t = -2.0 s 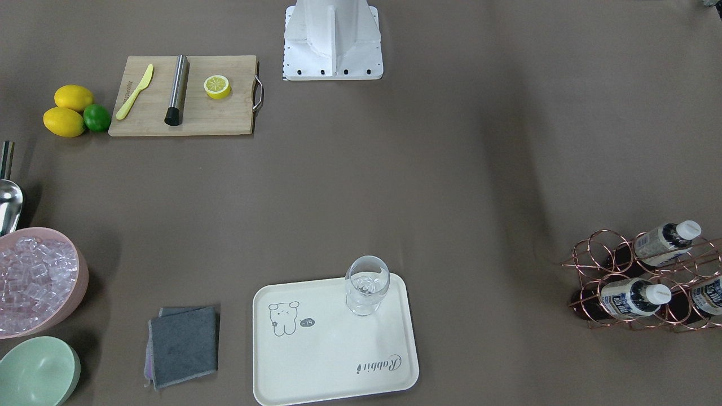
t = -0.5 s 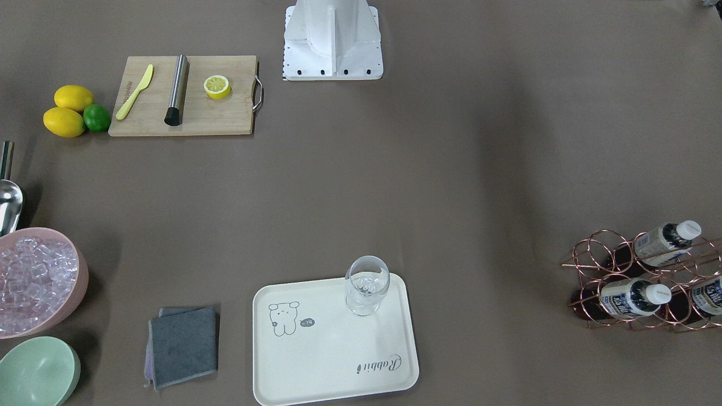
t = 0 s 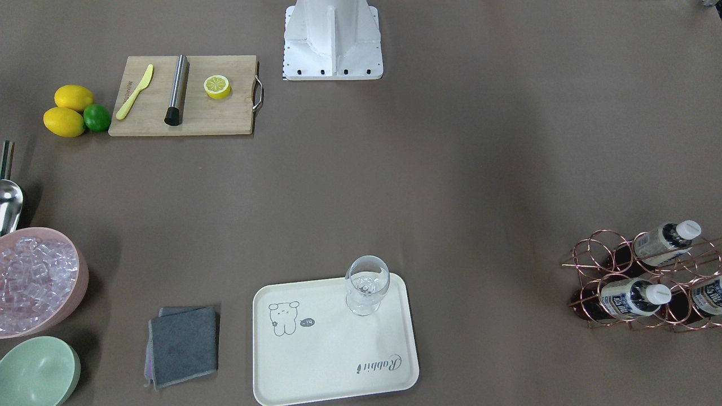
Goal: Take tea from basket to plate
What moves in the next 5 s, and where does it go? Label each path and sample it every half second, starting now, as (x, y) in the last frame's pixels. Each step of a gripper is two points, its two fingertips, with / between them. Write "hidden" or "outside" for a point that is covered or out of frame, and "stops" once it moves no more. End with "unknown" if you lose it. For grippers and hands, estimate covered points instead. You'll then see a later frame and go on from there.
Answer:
copper wire basket: (657, 280) (657, 280) (657, 280) (657, 280) (657, 280) (657, 280) (657, 280) (657, 280) (655, 272) (651, 255) (647, 238)
white-capped tea bottle: (619, 300) (619, 300) (619, 300) (619, 300) (619, 300) (619, 300) (619, 300) (619, 300) (618, 292) (614, 274) (610, 256)
white-capped tea bottle: (653, 248) (653, 248) (653, 248) (653, 248) (653, 248) (653, 248) (653, 248) (653, 248) (654, 240) (655, 221) (655, 203)
white-capped tea bottle: (708, 299) (708, 299) (708, 299) (708, 299) (708, 299) (708, 299) (708, 299) (708, 299) (708, 292) (708, 277) (707, 261)

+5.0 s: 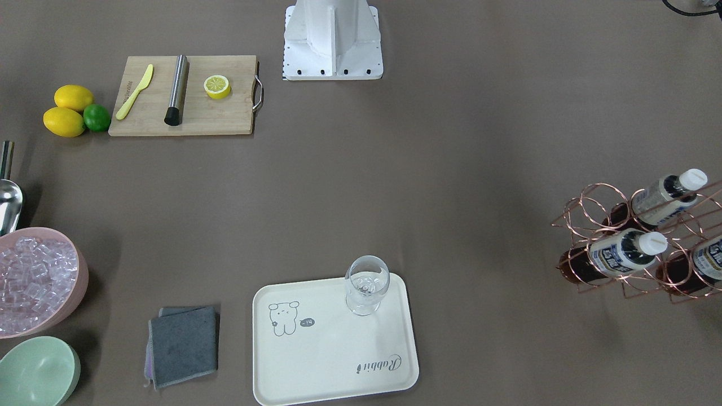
copper wire basket: (648, 238) (602, 209) (557, 179) (512, 151) (468, 163) (429, 159) (390, 154) (347, 142) (353, 146) (349, 141) (339, 129)
white-capped tea bottle: (610, 256) (557, 220) (503, 183) (450, 148) (407, 152) (370, 155) (333, 159) (296, 152) (305, 169) (305, 168) (299, 156)
white-capped tea bottle: (655, 203) (610, 175) (565, 148) (520, 121) (480, 139) (438, 134) (396, 128) (354, 118) (351, 122) (344, 118) (336, 109)
white-capped tea bottle: (707, 262) (657, 235) (607, 208) (557, 182) (499, 202) (464, 191) (430, 178) (393, 166) (403, 162) (400, 153) (389, 142)
robot's left gripper: outside outside (658, 69)/(660, 78) (570, 68)/(568, 75) (510, 92)/(505, 96) (434, 98)/(429, 100) (394, 88)/(391, 91) (365, 76)/(364, 81) (356, 72)/(359, 79) (347, 65)/(350, 73) (336, 57)/(339, 66)

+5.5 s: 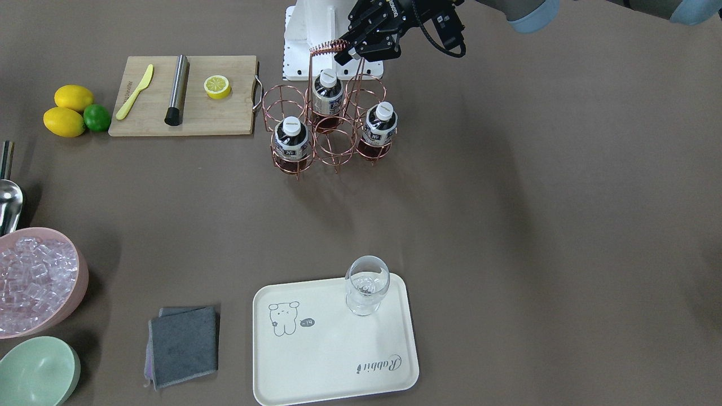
robot's right gripper: outside outside outside outside outside outside outside outside (49, 132)/outside (173, 118)/(124, 113) (260, 131)/(212, 121)

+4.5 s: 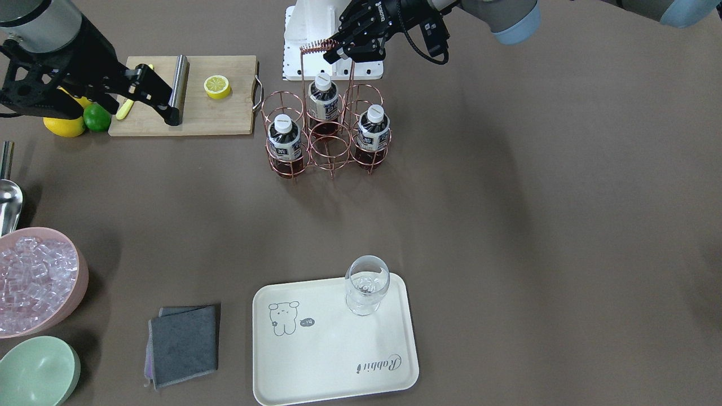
white-capped tea bottle: (285, 144) (287, 144) (288, 144) (289, 144) (289, 144) (290, 143) (287, 139) (277, 130) (268, 121) (263, 134) (262, 160)
robot's right gripper: (166, 118)/(115, 114) (252, 129)/(204, 119) (301, 142)/(254, 131) (305, 140)/(265, 132) (302, 139)/(266, 132) (293, 137)/(274, 133) (289, 127)/(272, 125) (283, 106)/(266, 104) (272, 98)/(253, 96) (264, 92)/(242, 89) (260, 136)/(236, 133)

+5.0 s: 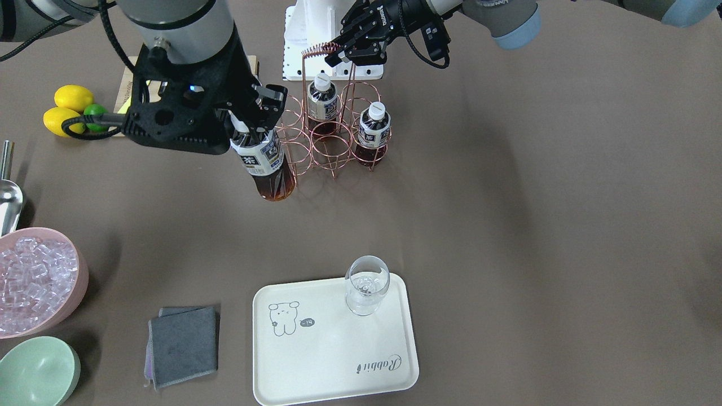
copper wire basket: (328, 122) (327, 123) (327, 123) (326, 124) (327, 125) (345, 132) (390, 147) (434, 162) (456, 163) (478, 164) (513, 179)
white-capped tea bottle: (262, 159) (266, 221) (270, 284) (276, 327) (286, 327) (292, 326) (293, 323) stops
white-capped tea bottle: (323, 105) (322, 105) (322, 106) (322, 107) (325, 110) (344, 117) (389, 130) (434, 143) (459, 144) (484, 146) (520, 161)
white-capped tea bottle: (372, 133) (372, 134) (371, 135) (372, 137) (374, 142) (394, 152) (439, 170) (485, 189) (503, 196) (521, 205) (558, 222)
robot's left gripper: (326, 54)/(327, 63) (326, 54)/(327, 63) (326, 54)/(328, 63) (327, 52)/(328, 61) (333, 51)/(335, 60) (347, 51)/(349, 61) (386, 57)/(387, 66) (465, 82)/(467, 91) (521, 95)/(523, 104) (531, 93)/(530, 100) (582, 109)/(581, 115)
robot's right gripper: (260, 135)/(237, 132) (256, 239)/(232, 238) (260, 302)/(237, 301) (266, 324)/(243, 323) (281, 321)/(260, 320) (287, 324)/(266, 323) (293, 320)/(270, 320) (317, 311)/(261, 312) (287, 253)/(227, 255) (155, 188)/(94, 193) (22, 168)/outside

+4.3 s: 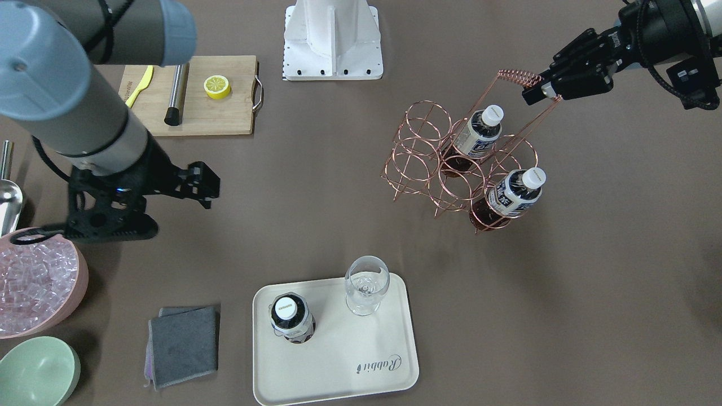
copper wire basket: (465, 159) (500, 173) (535, 188) (570, 203) (600, 228) (631, 254) (653, 270) (658, 271) (663, 284) (669, 296) (671, 304)
white-capped tea bottle: (470, 141) (507, 156) (543, 171) (579, 186) (610, 209) (642, 232) (665, 246) (671, 247) (677, 259) (682, 271) (684, 278)
white-capped tea bottle: (508, 198) (545, 216) (581, 233) (618, 250) (652, 271) (687, 293) (711, 305) (714, 306) (716, 320) (719, 333) (720, 338)
robot's left gripper: (527, 92)/(526, 100) (555, 100)/(554, 106) (629, 129)/(630, 135) (673, 149)/(676, 157) outside outside outside outside outside outside outside
robot's right gripper: (206, 206)/(146, 211) (72, 173)/(10, 180) outside outside outside outside outside outside outside outside outside

